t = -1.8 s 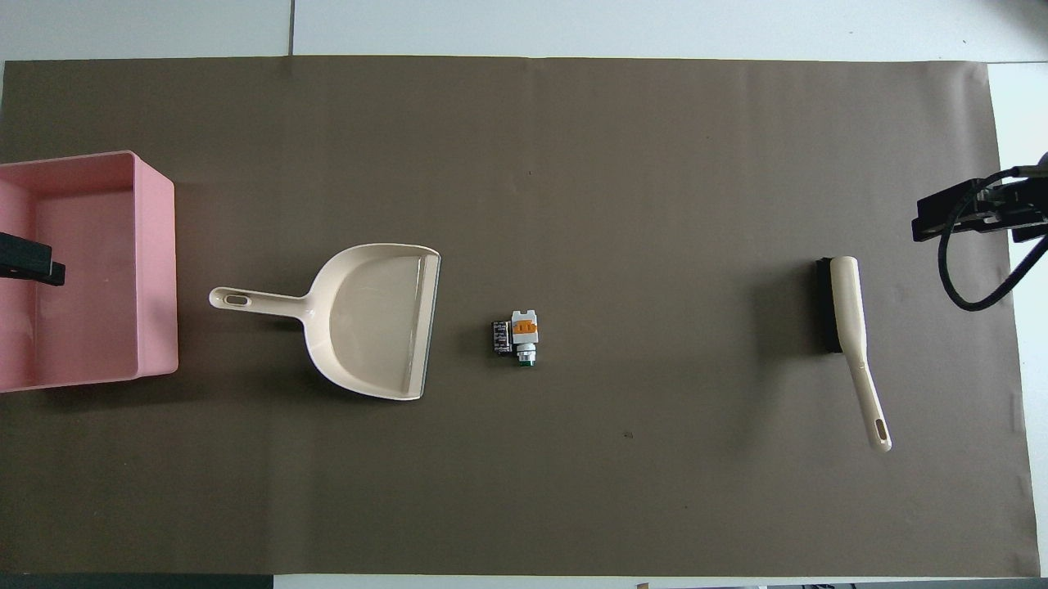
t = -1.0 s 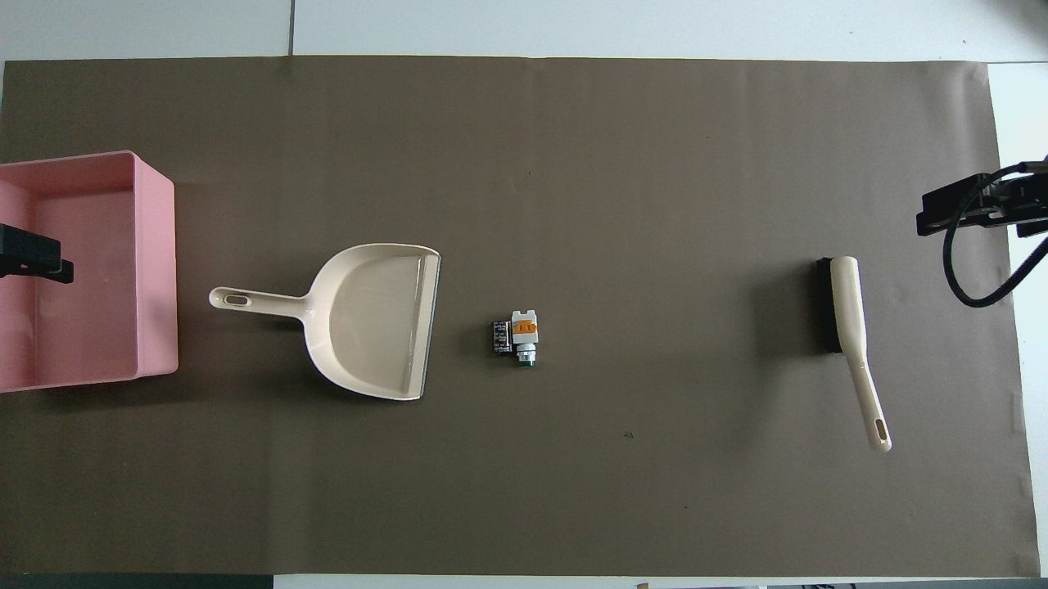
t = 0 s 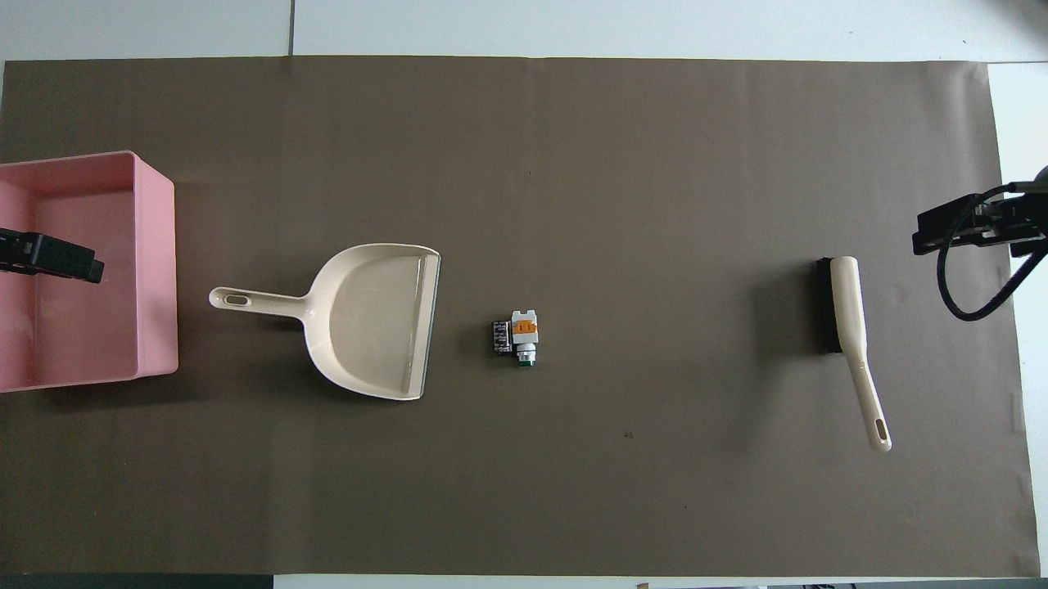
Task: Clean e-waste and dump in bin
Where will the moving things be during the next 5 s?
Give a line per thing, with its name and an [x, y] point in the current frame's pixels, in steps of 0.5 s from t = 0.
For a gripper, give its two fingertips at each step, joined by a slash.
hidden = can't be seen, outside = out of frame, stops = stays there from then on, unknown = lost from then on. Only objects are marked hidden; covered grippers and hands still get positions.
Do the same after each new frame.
beige dustpan: [355, 319] [355, 319] [355, 319] [355, 319] [355, 319] [355, 319] [355, 306] [351, 295] [357, 304] [372, 315] [387, 328]
beige hand brush with black bristles: [850, 335] [850, 335] [850, 335] [850, 335] [850, 335] [850, 335] [850, 335] [844, 334] [835, 324] [726, 363] [628, 398]
robot's left gripper: [90, 270]/[5, 261] [95, 269]/[34, 217] [171, 279]/[149, 211] [239, 299]/[236, 238] [268, 319]/[268, 265] [277, 328]/[278, 278] [279, 313]/[279, 292] [270, 309]/[268, 288] [271, 319]/[269, 297] [287, 326]/[286, 304] [307, 337]/[307, 315]
robot's right gripper: [1014, 244]/[921, 243] [962, 301]/[884, 299] [917, 341]/[850, 341] [901, 372]/[840, 376] [898, 384]/[839, 389] [897, 387]/[842, 391] [891, 389]/[842, 391] [864, 391]/[845, 392] [851, 381]/[834, 382] [732, 410]/[714, 410] [643, 453]/[625, 455]

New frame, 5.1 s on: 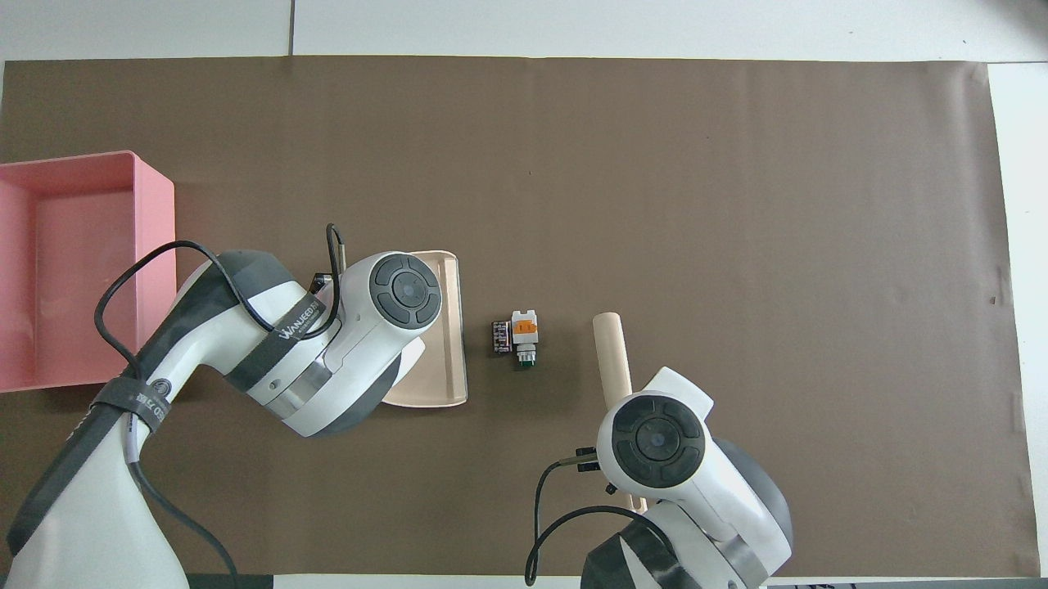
beige dustpan: [390, 332] [393, 338] [393, 339] [393, 339] [393, 339] [395, 337] [400, 332] [396, 321] [363, 297] [242, 264] [105, 254]
beige hand brush with black bristles: [619, 402] [596, 381] [579, 365] [541, 374] [487, 384] [437, 399] [476, 385] [630, 337] [803, 284] [861, 297] [873, 310]
small black relay: [501, 337] [501, 337] [501, 337] [501, 337] hidden hidden hidden [392, 313] [342, 287] [225, 256] [108, 245]
white push-button switch with orange and green parts: [526, 337] [526, 337] [526, 337] [509, 340] [455, 351] hidden [431, 342] [427, 333] [393, 310] [276, 279] [137, 269]
robot's left gripper: [309, 342]/[308, 321] [312, 350]/[312, 328] [312, 350]/[312, 328] [312, 351]/[311, 329] [311, 352]/[310, 331] [312, 352]/[312, 330] [325, 340]/[325, 319] [321, 331]/[321, 310] [284, 309]/[284, 286] [152, 277]/[153, 253] outside
robot's right gripper: [636, 454]/[619, 456] [616, 434]/[599, 437] [599, 418]/[583, 420] [574, 424]/[558, 427] [505, 437]/[489, 439] [433, 435]/[416, 437] [473, 438]/[454, 438] [643, 400]/[623, 400] [835, 349]/[815, 350] [890, 354]/[872, 355] [896, 367]/[880, 368]

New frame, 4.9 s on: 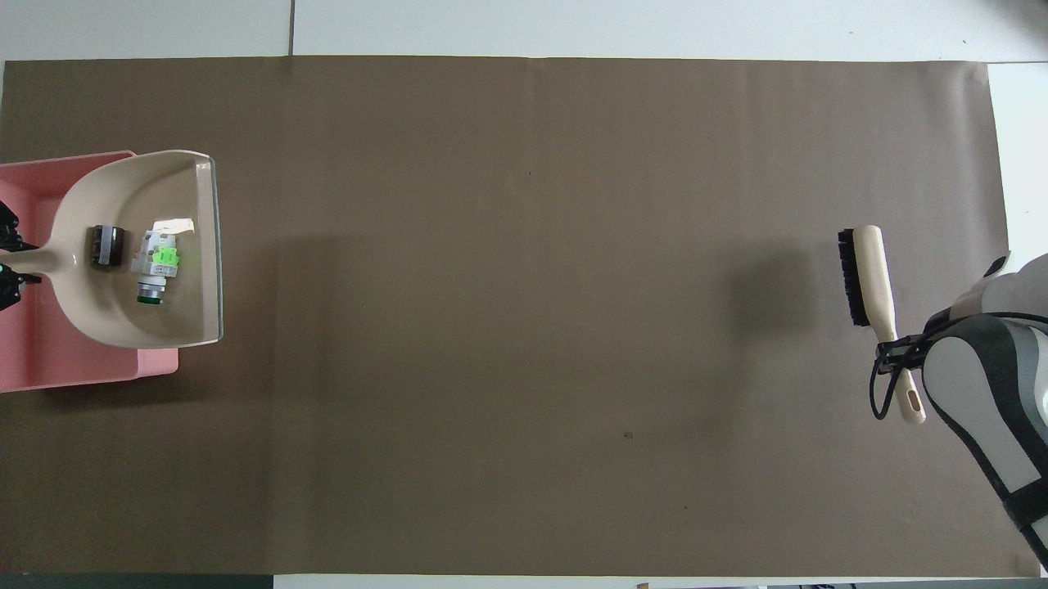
beige dustpan: [120, 252] [48, 262] [10, 264] [7, 260] [6, 261] [2, 264] [6, 263] [97, 274] [249, 297] [358, 314] [414, 320]
small black relay: [108, 245] hidden hidden hidden [90, 303] [114, 327] [106, 327] [106, 327] hidden hidden [106, 327]
white push-button switch with orange and green parts: [157, 267] [58, 278] [7, 280] [53, 284] [115, 294] hidden hidden hidden hidden hidden hidden
robot's left gripper: [21, 276]/[19, 251] outside outside outside outside outside outside outside [161, 295]/[166, 271] [278, 309]/[281, 287] [340, 317]/[342, 296]
robot's right gripper: [898, 364]/[881, 366] [890, 375]/[873, 376] [886, 379]/[868, 381] [906, 366]/[858, 373] [971, 275]/[897, 290] outside/[976, 246] outside/[969, 240] [1045, 262]/[949, 247] outside/[960, 254] stops

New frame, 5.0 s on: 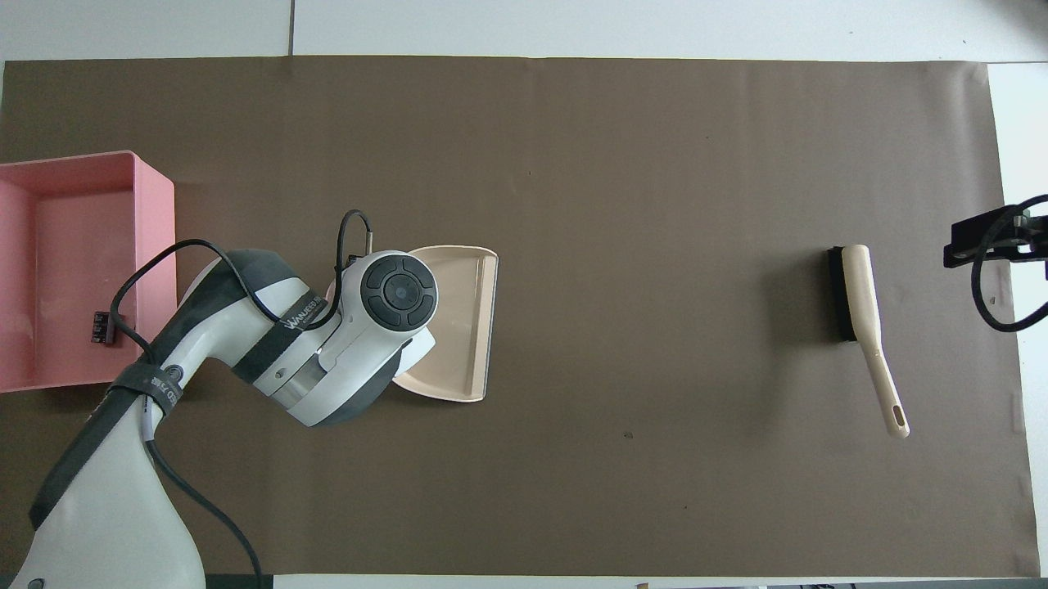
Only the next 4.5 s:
robot's left gripper: [340, 318]/[343, 297] [330, 307]/[331, 287] [319, 320]/[320, 280] [277, 342]/[227, 297] [223, 306]/[152, 295] [99, 275]/[13, 279] [26, 246]/outside [25, 245]/outside [35, 253]/outside [63, 260]/outside

